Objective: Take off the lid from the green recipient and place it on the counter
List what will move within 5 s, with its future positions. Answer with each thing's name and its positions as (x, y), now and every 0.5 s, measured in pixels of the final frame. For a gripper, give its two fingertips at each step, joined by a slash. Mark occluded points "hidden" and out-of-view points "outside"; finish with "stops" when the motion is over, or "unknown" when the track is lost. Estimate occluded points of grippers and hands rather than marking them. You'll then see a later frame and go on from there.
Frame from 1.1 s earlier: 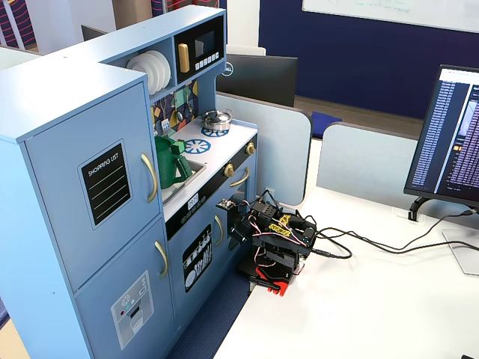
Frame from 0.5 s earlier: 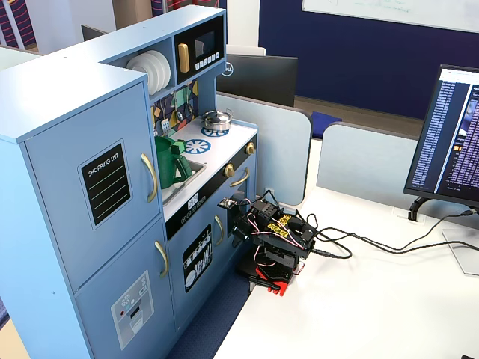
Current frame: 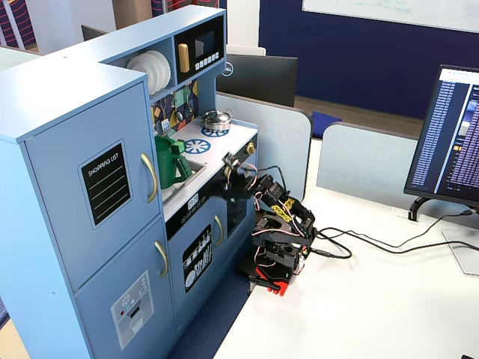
green lid: (165, 144) (165, 144) (165, 144) (165, 144) (165, 144) (165, 144) (165, 142) (182, 131) (200, 120) (205, 133) (207, 150)
black robot gripper: (203, 195)/(206, 192) (190, 166)/(203, 153) (181, 161)/(194, 148) (171, 157)/(184, 143) (165, 154)/(178, 141) (169, 150)/(177, 144) (169, 148)/(177, 142) (188, 137)/(197, 132) (207, 126)/(217, 122) (211, 138)/(221, 135) (213, 153)/(223, 149)

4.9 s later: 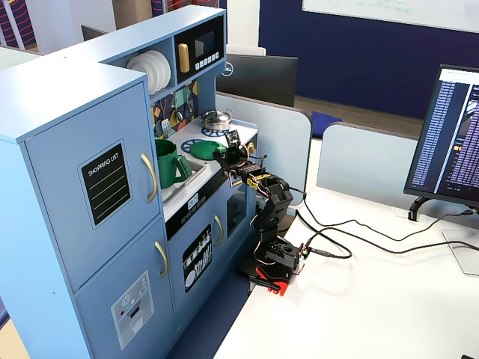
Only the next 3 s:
black robot gripper: (213, 153)/(223, 150) (213, 153)/(225, 149) (214, 182)/(226, 182) (215, 211)/(227, 216) (219, 231)/(228, 238) (225, 239)/(231, 242) (231, 248)/(233, 246)

